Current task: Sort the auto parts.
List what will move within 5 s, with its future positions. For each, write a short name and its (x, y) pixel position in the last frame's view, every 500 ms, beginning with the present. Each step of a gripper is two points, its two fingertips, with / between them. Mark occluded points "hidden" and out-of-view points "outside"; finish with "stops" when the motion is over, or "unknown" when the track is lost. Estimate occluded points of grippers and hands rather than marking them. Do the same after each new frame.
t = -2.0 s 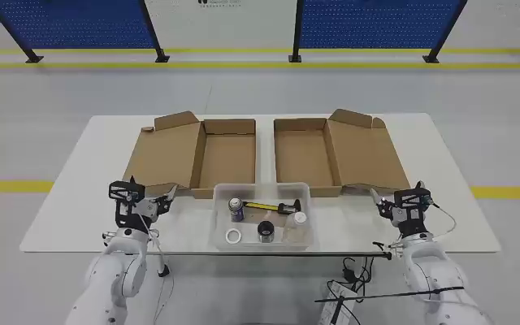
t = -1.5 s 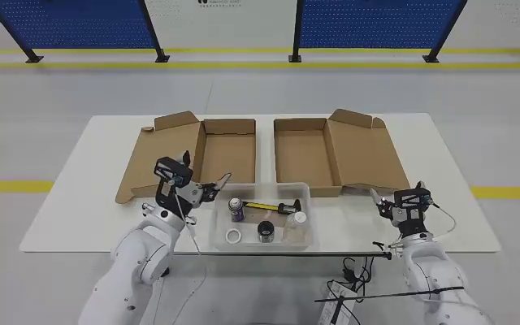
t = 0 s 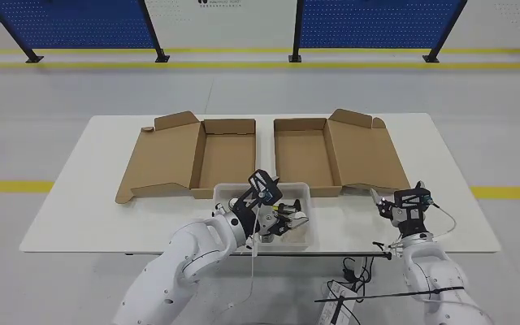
clear plastic bottle with white cap: (296, 228) (296, 228) (296, 228) (296, 228) (296, 228) (302, 229) (308, 229) (314, 229) (305, 247) (292, 223) (258, 173)
robot's left gripper: (278, 182)/(309, 229) (287, 184)/(319, 233) (293, 195)/(322, 241) (290, 207)/(317, 250) (293, 212)/(315, 243) (299, 211)/(315, 234) (296, 191)/(314, 216) (315, 211)/(330, 245) (308, 228)/(316, 266) (295, 207)/(306, 241) (253, 160)/(275, 180)

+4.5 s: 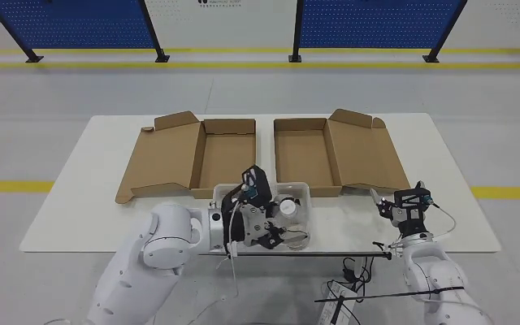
clear plastic bottle with white cap: (292, 223) (258, 173) (239, 160) (238, 157) (227, 145) (212, 153) (212, 160) (210, 162) (210, 166) stops
robot's left gripper: (295, 207)/(306, 241) (253, 160)/(275, 180) (233, 149)/(257, 163) (232, 145)/(257, 160) (222, 136)/(245, 145) (206, 146)/(229, 152) (206, 154)/(228, 159) (203, 155)/(225, 159) (198, 156)/(229, 162) (192, 148)/(233, 156) (211, 144)/(253, 162)

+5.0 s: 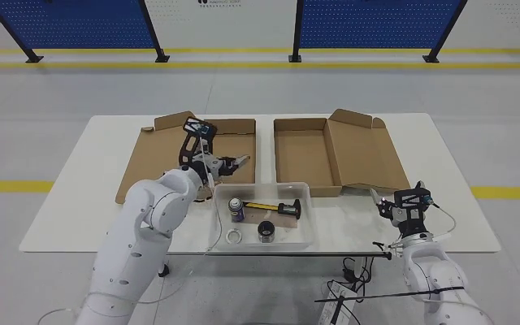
dark metal cylinder: (266, 232) (266, 232) (266, 232) (266, 232) (266, 232) (266, 232) (266, 232) (266, 232) (267, 231) (276, 239) (290, 254)
robot's left gripper: (211, 144)/(253, 162) (248, 174)/(281, 210) (256, 187)/(283, 227) (254, 191)/(282, 228) (255, 199)/(279, 236) (259, 210)/(271, 229) (257, 215)/(268, 234) (257, 217)/(268, 236) (264, 226)/(264, 227) (270, 221)/(270, 221) (284, 217)/(284, 218)

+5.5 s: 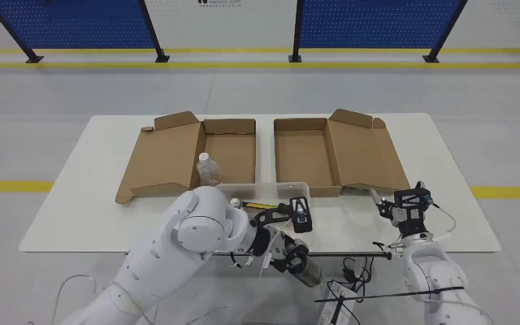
dark metal cylinder: (305, 269) (309, 274) (307, 272) (304, 261) (298, 232) (279, 184) (262, 166) (262, 166) (249, 149) (240, 159) (236, 166)
robot's left gripper: (305, 262)/(305, 263) (312, 270)/(312, 271) (307, 263)/(307, 265) (304, 255)/(304, 256) (296, 226)/(296, 227) (274, 179)/(275, 180) (257, 162)/(258, 162) (257, 162)/(258, 163) (242, 145)/(243, 146) (236, 157)/(237, 157) (233, 166)/(234, 166)

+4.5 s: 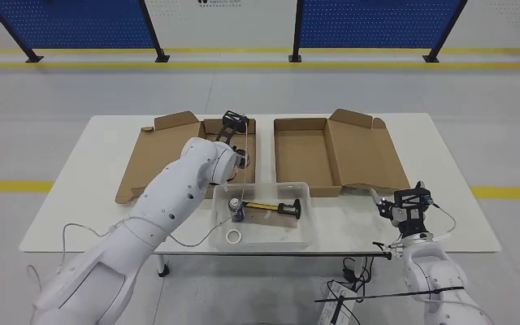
dark metal cylinder: (240, 159) (236, 166) (233, 171) (232, 175) (231, 176) (229, 176) (227, 176) hidden hidden (227, 176) (227, 176)
robot's left gripper: (236, 157)/(237, 157) (233, 166)/(234, 166) (230, 170)/(231, 170) (228, 173)/(229, 174) (227, 174)/(228, 174) (215, 170)/(239, 177) (213, 153)/(252, 169) (219, 147)/(258, 170) (230, 165)/(270, 193) (237, 180)/(271, 216) (236, 186)/(266, 226)

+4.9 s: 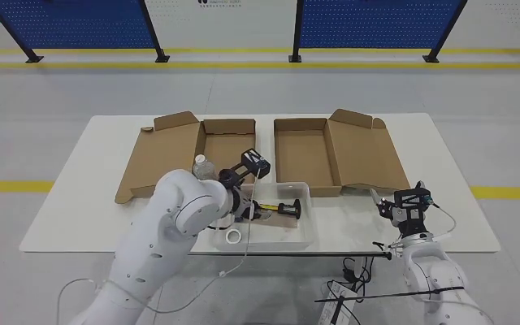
robot's left gripper: (237, 183)/(270, 220) (237, 192)/(261, 236) (244, 208)/(255, 229) (241, 212)/(251, 233) (238, 216)/(248, 236) (234, 218)/(243, 239) (230, 219)/(238, 240) (229, 222)/(237, 241) (229, 224)/(237, 243) stops

